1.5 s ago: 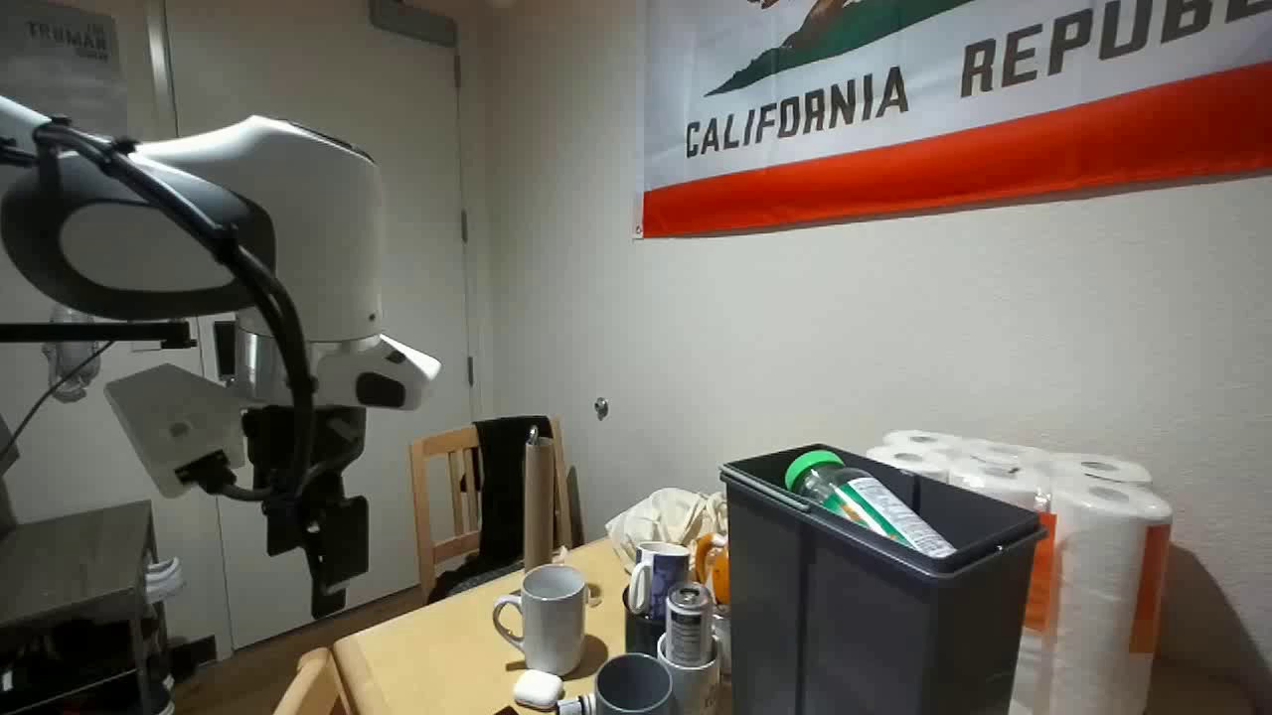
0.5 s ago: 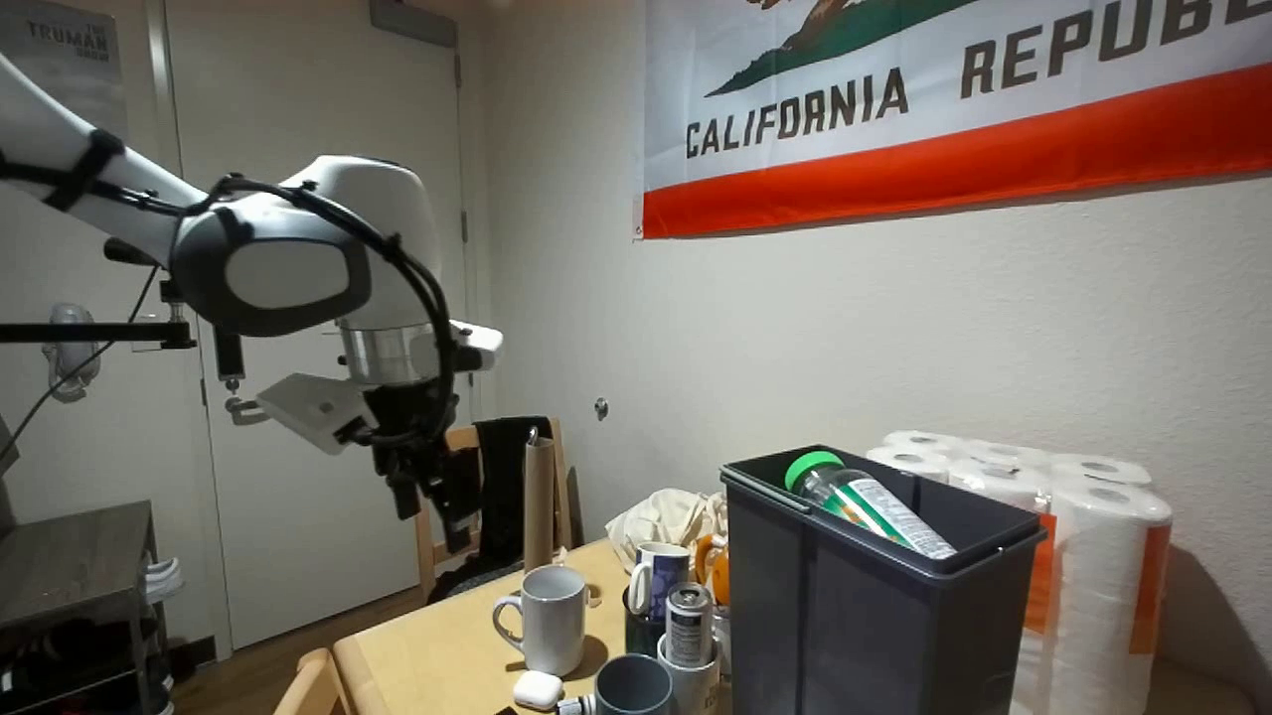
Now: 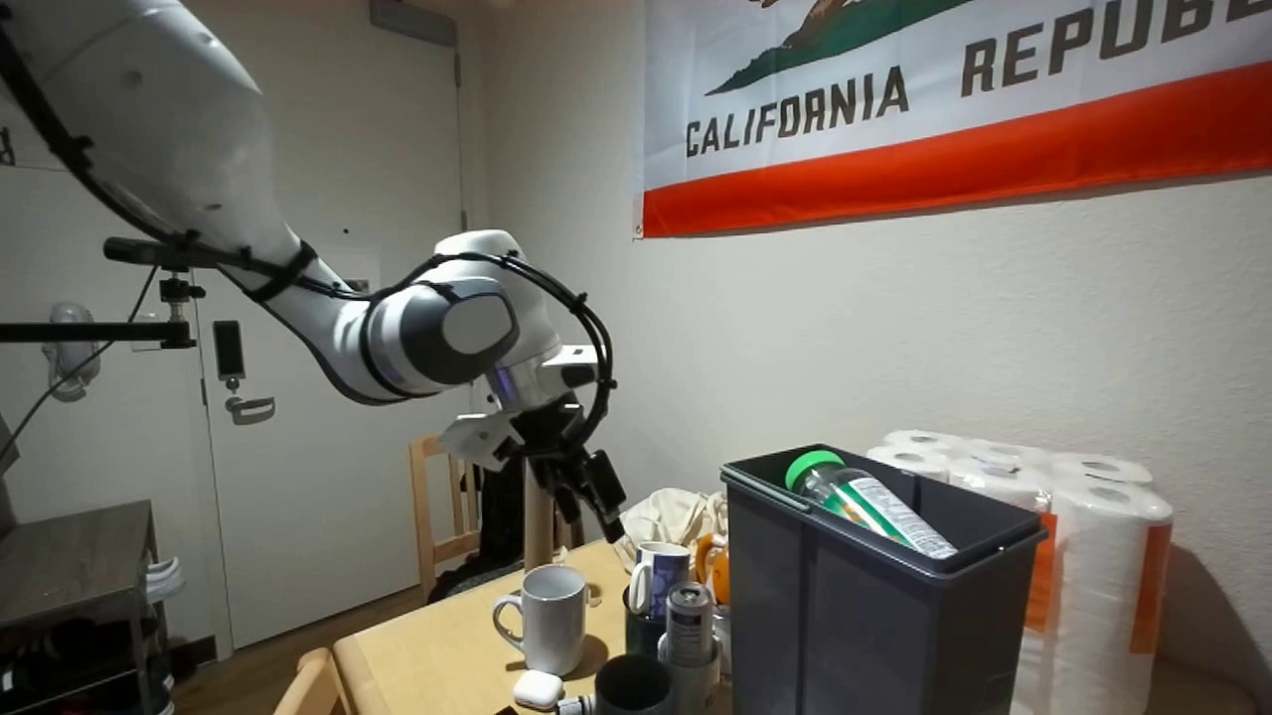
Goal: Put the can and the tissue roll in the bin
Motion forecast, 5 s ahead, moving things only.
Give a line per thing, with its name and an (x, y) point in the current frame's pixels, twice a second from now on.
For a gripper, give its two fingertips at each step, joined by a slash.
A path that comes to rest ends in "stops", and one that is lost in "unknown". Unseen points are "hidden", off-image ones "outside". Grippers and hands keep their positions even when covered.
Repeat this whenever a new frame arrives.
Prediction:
silver can: (688, 641) (688, 641) (688, 641) (687, 630) (686, 610) (674, 551) (671, 441) (726, 315) (793, 310) (819, 380) (813, 414)
gripper: (616, 535)/(575, 518) (689, 568)/(652, 545) (704, 609)/(672, 574) (714, 624)/(687, 591) (712, 623)/(693, 597) (698, 550)/(678, 534) (659, 381)/(643, 388) (687, 207)/(678, 231) (779, 242)/(769, 263) (811, 334)/(797, 339) (799, 370)/(788, 368)

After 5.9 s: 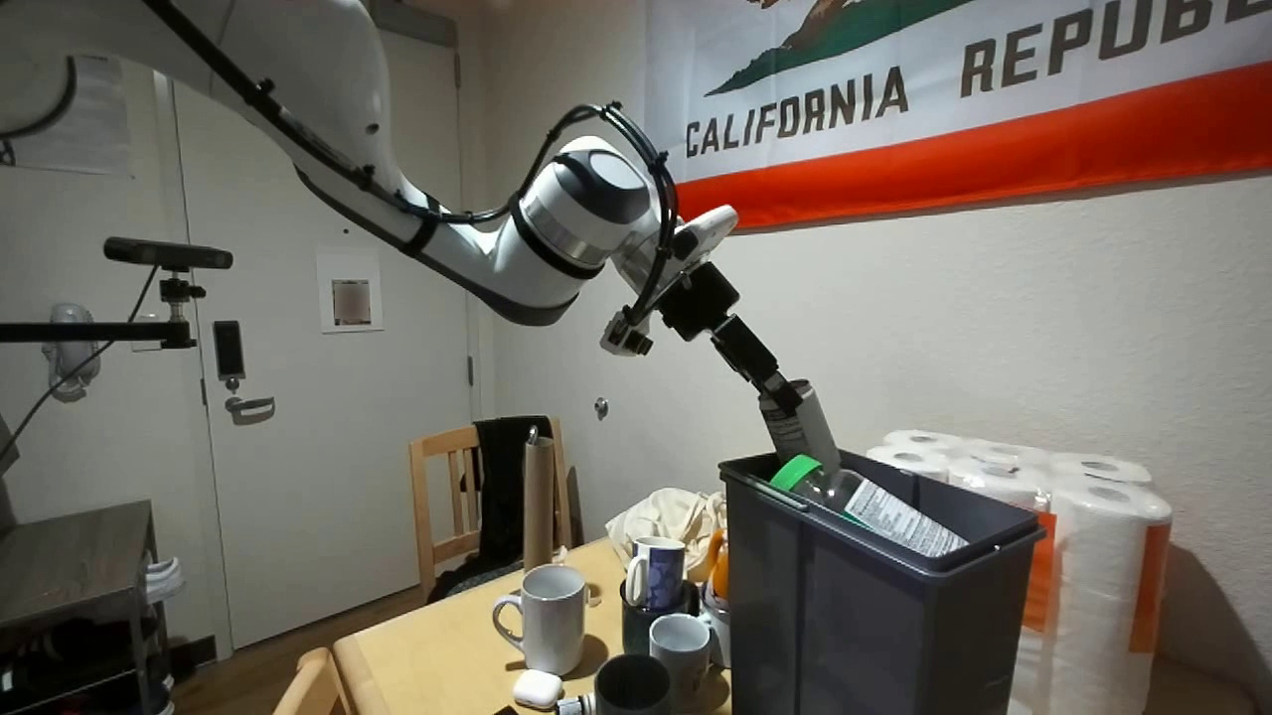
cardboard tissue roll: (539, 520) (539, 520) (539, 520) (539, 520) (539, 520) (539, 520) (539, 520) (541, 520) (544, 520) (547, 511) (549, 476)
gripper: (795, 405)/(779, 400) (718, 342)/(704, 348) (629, 363)/(607, 363) (605, 437)/(577, 427) (590, 453)/(559, 437) (577, 459)/(545, 442) (576, 463)/(544, 446) (570, 467)/(551, 456) (557, 458)/(556, 457) (558, 449)/(558, 448) (558, 407)/(558, 407)

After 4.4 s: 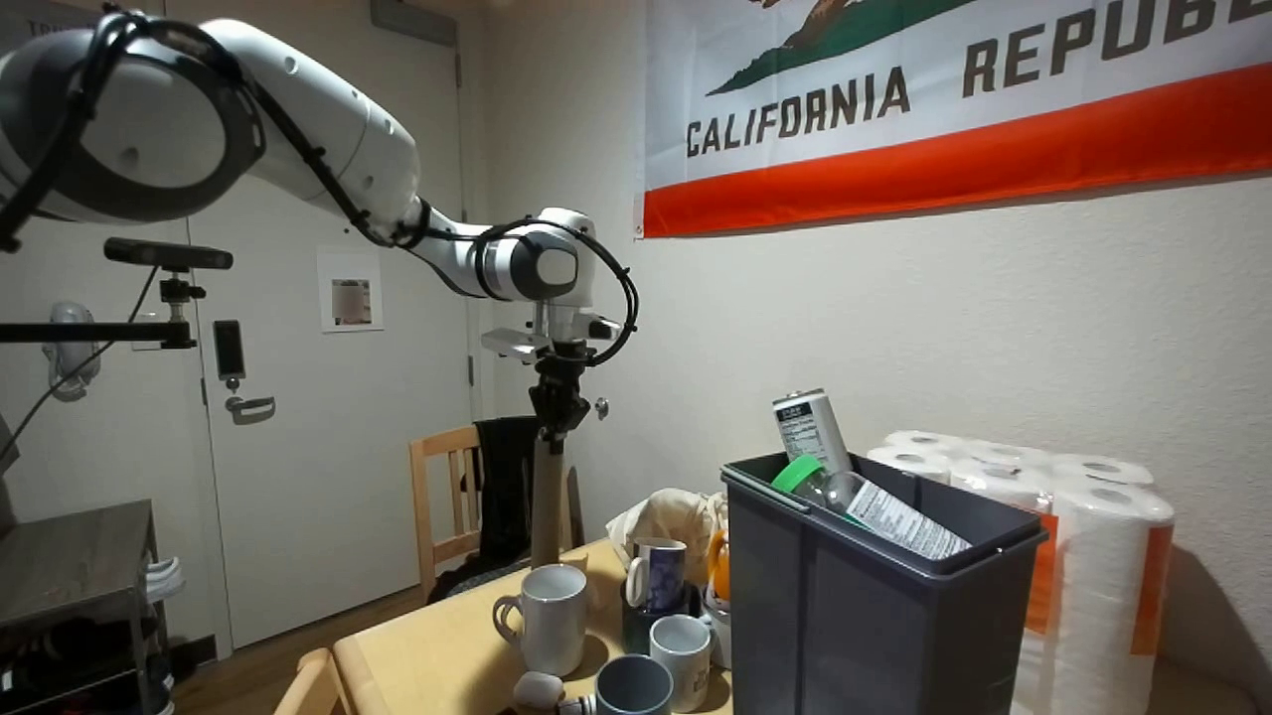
cardboard tissue roll: (547, 516) (550, 487) (543, 433) (535, 376) (535, 322) (609, 291) (711, 270) (810, 256) (846, 288) (853, 369) (849, 434)
gripper: (557, 453)/(557, 452) (559, 418)/(559, 417) (546, 359)/(546, 359) (533, 297)/(533, 297) (528, 242)/(528, 242) (559, 198)/(558, 198) (666, 186)/(665, 186) (743, 155)/(743, 156) (758, 168)/(758, 169) (766, 231)/(766, 232) (767, 300)/(767, 301)

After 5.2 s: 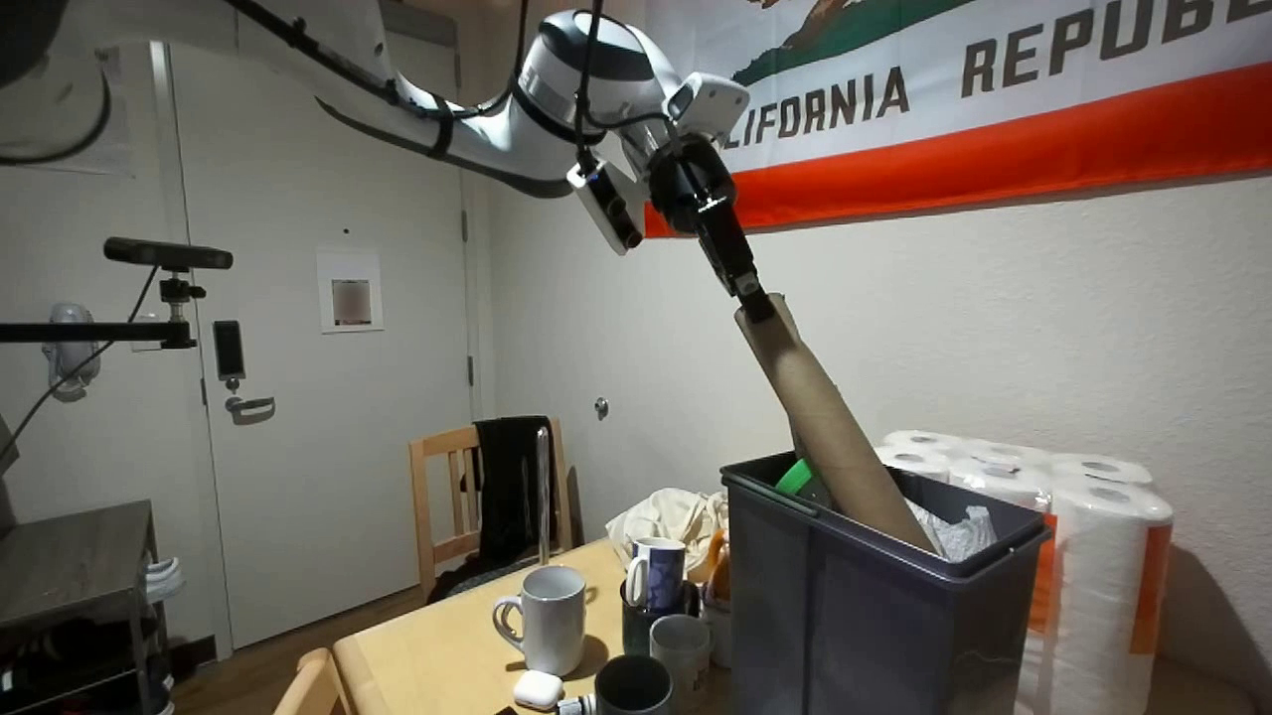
cardboard tissue roll: (847, 457) (850, 465) (839, 467) (824, 469) (809, 471) (695, 696) (700, 709) stops
gripper: (766, 319)/(766, 319) (764, 332)/(764, 334) (760, 352)/(756, 365) (736, 332)/(731, 353) (712, 300)/(706, 319) (669, 338)/(655, 343) (660, 414)/(641, 405) (655, 491)/(634, 474) (663, 530)/(641, 508) (678, 566)/(655, 540) (682, 590)/(664, 570)

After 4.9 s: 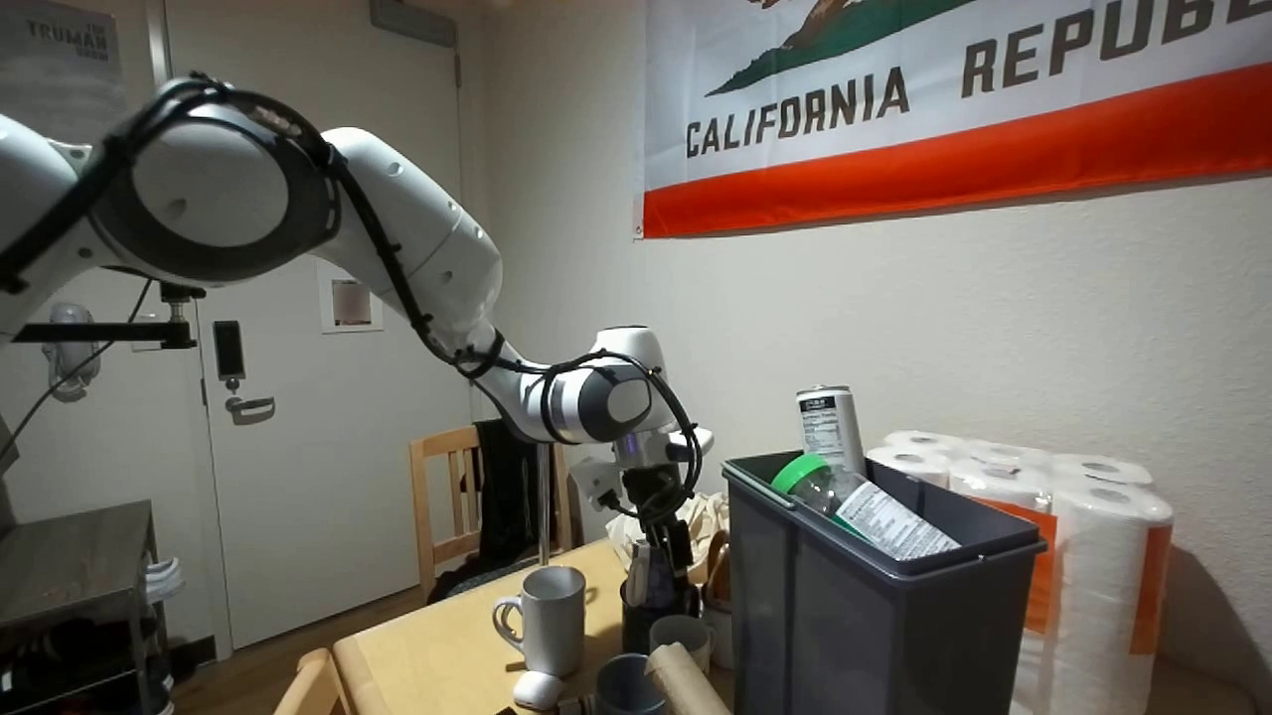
blue and white mug: (656, 574) (658, 574) (639, 540) (615, 498) (579, 464) (471, 500) (418, 563) (417, 607) (432, 614) (448, 620) (455, 622)
gripper: (683, 587)/(663, 563) (677, 582)/(670, 574) (676, 566)/(673, 563) (671, 497)/(669, 495) (596, 456)/(594, 455) (485, 494)/(483, 493) (439, 565)/(437, 562) (445, 614)/(442, 611) (471, 621)/(468, 619) (480, 609)/(475, 607) (497, 603)/(468, 590)

